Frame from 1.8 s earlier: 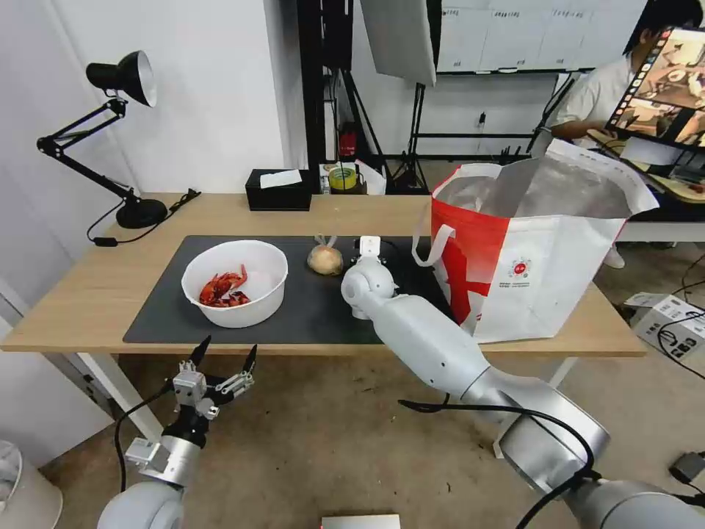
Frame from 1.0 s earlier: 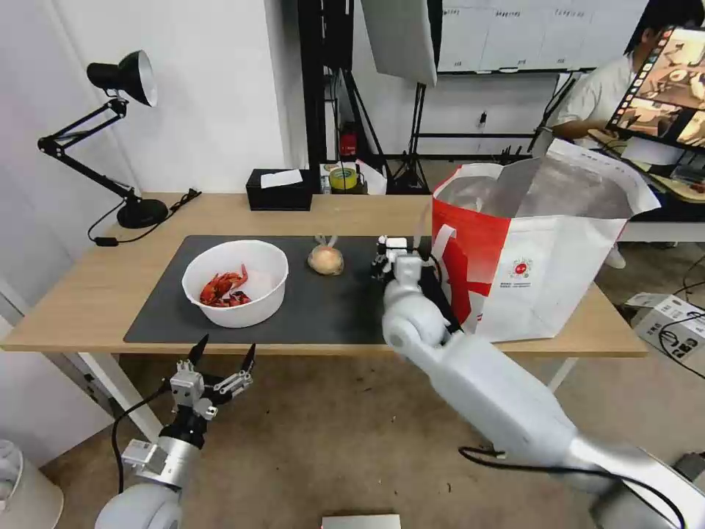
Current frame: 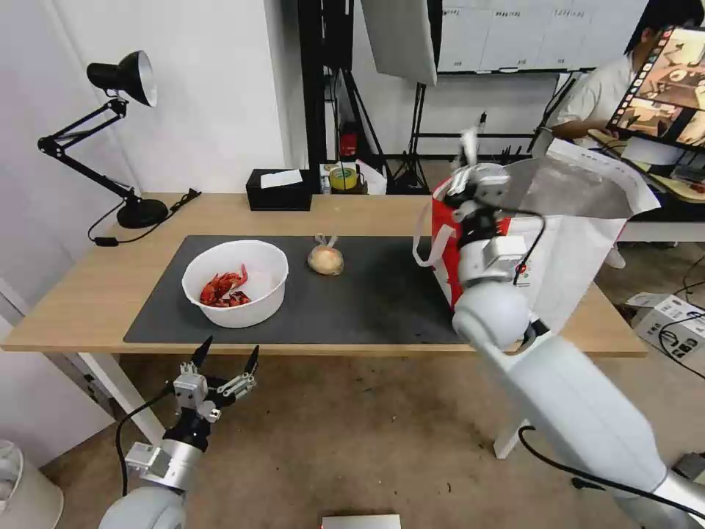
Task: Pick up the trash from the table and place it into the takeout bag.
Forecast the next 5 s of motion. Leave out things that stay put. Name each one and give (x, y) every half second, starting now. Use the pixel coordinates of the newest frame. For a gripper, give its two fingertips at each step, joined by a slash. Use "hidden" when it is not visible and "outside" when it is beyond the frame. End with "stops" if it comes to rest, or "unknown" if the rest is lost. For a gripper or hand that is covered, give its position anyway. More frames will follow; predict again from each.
crumpled white tissue: (469, 145) (518, 152) hidden hidden hidden hidden hidden hidden hidden hidden hidden
robot's left gripper: (210, 340)/(258, 348) (212, 341)/(260, 349) (212, 339)/(261, 348) (210, 337)/(259, 347) (206, 337)/(255, 346) (206, 337)/(255, 346) (208, 341)/(257, 349) (208, 349)/(257, 358) stops
robot's right gripper: (460, 144)/(460, 144) (516, 157)/(516, 157) (518, 164)/(500, 160) (532, 161)/(485, 151) (506, 146)/(447, 143) (436, 220)/(389, 244) (453, 306)/(408, 332) (452, 344)/(408, 366) (452, 345)/(407, 366) (442, 344)/(397, 364) (403, 295)/(360, 314)

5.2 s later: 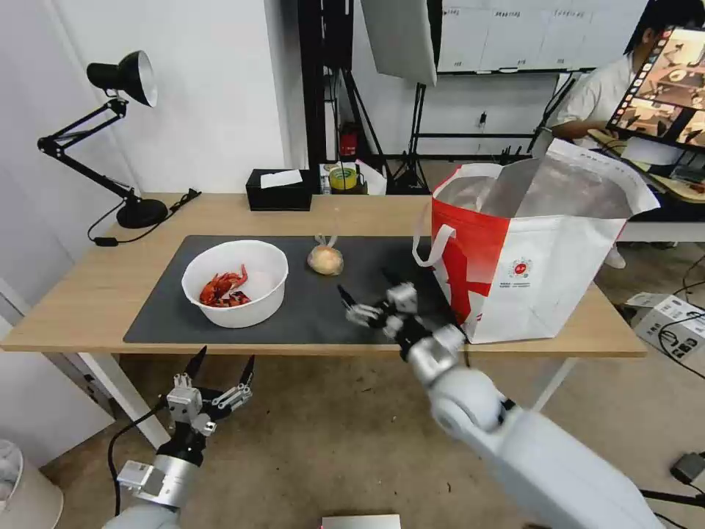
bun in knotted plastic bag: (325, 258) (325, 258) (325, 258) (325, 258) (325, 258) (328, 255) (342, 242) (359, 227) (394, 195) (464, 173) (534, 151)
robot's left gripper: (204, 350)/(254, 358) (197, 353)/(247, 360) (191, 352)/(241, 359) (189, 352)/(240, 359) (186, 353)/(237, 360) (183, 354)/(234, 360) (186, 353)/(236, 359) (191, 352)/(241, 359) (196, 353)/(246, 361) (204, 353)/(254, 362) (204, 354)/(254, 363)
robot's right gripper: (381, 270)/(339, 288) (353, 240)/(313, 250) (346, 245)/(308, 252) (344, 246)/(307, 254) (347, 253)/(310, 261) (342, 261)/(318, 266) (341, 247)/(336, 248) (369, 235)/(366, 236) (400, 202)/(396, 203) (498, 135)/(493, 135) (531, 165)/(527, 164)

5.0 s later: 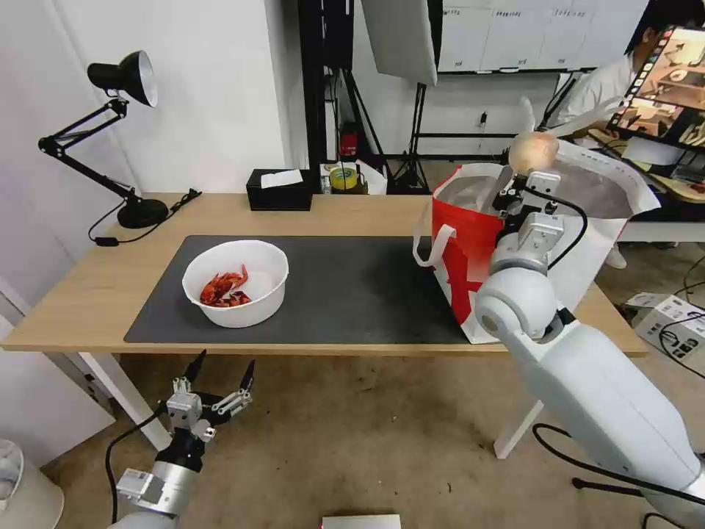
bun in knotted plastic bag: (534, 151) (528, 154) (520, 169) hidden hidden hidden hidden hidden hidden hidden hidden
robot's left gripper: (204, 354)/(254, 363) (205, 354)/(255, 364) (207, 356)/(257, 366) (206, 355)/(257, 365) (204, 355)/(254, 364) (206, 353)/(257, 362) (207, 354)/(258, 363) (207, 354)/(258, 364) (206, 355)/(257, 364) (182, 329)/(235, 338) (167, 270)/(215, 274)
robot's right gripper: (531, 165)/(527, 164) (530, 166)/(519, 164) (545, 169)/(501, 161) (555, 172)/(495, 162) (540, 143)/(475, 141) (474, 216)/(419, 240) (495, 321)/(444, 343) (504, 344)/(453, 358) (494, 353)/(446, 362) stops

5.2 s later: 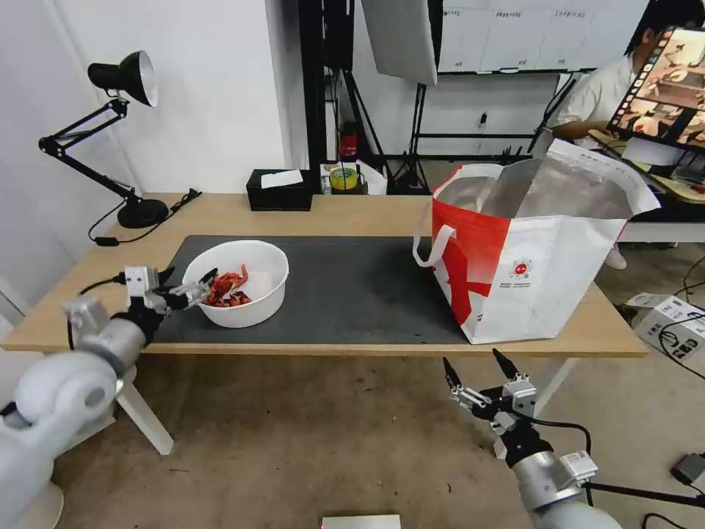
white plastic bowl with crayfish shells: (236, 283) (236, 283) (236, 283) (236, 283) (236, 283) (236, 283) (240, 290) (253, 264) (316, 209) (392, 150) (450, 120)
robot's left gripper: (172, 271)/(217, 271) (162, 278)/(206, 273) (159, 288)/(200, 274) (168, 289)/(207, 274) (178, 294)/(216, 280) (188, 288)/(213, 279) (201, 285)/(206, 283) (212, 258)/(212, 258) (266, 199)/(266, 199) (334, 132)/(335, 132) (414, 112)/(415, 112)

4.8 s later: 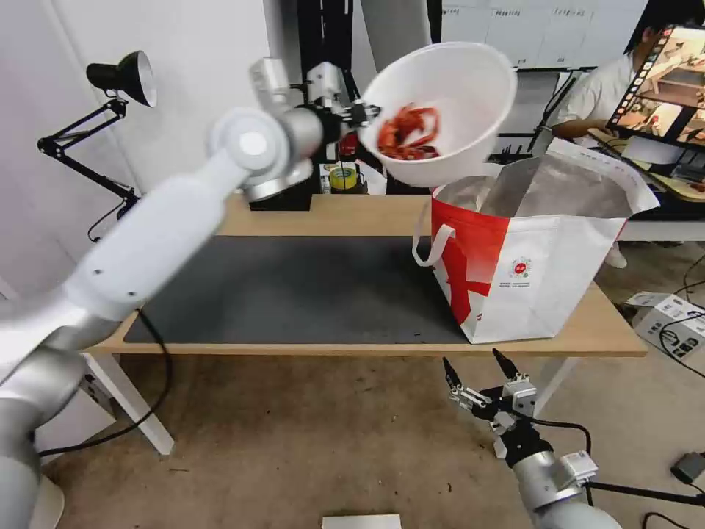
white plastic bowl with crayfish shells: (437, 115) (470, 128) (502, 141) (511, 164) (516, 189) (498, 218) (483, 234) hidden hidden hidden hidden
robot's left gripper: (386, 110)/(386, 109) (436, 111)/(436, 111) (444, 131)/(444, 131) (456, 144)/(456, 144) (466, 163)/(466, 163) (465, 185)/(465, 185) (460, 181)/(483, 190) (431, 159)/(475, 180) (351, 191)/(390, 211) (262, 233)/(302, 250) (231, 251)/(273, 267)

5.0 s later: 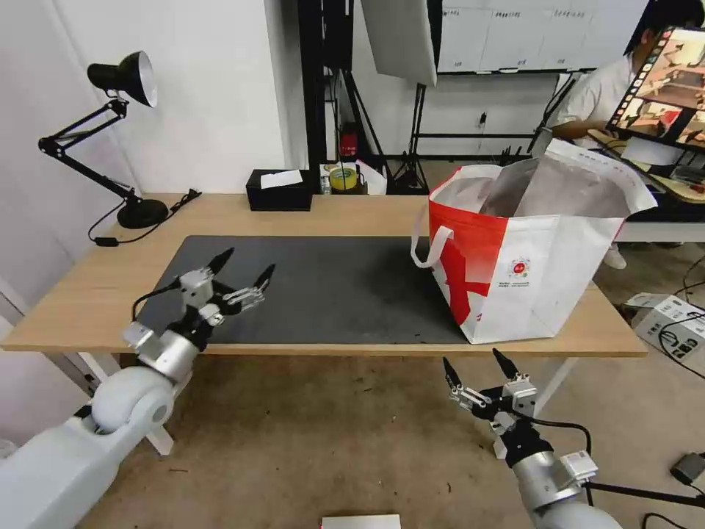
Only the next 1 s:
robot's left gripper: (231, 251)/(273, 267) (178, 289)/(227, 297) (154, 348)/(206, 347)

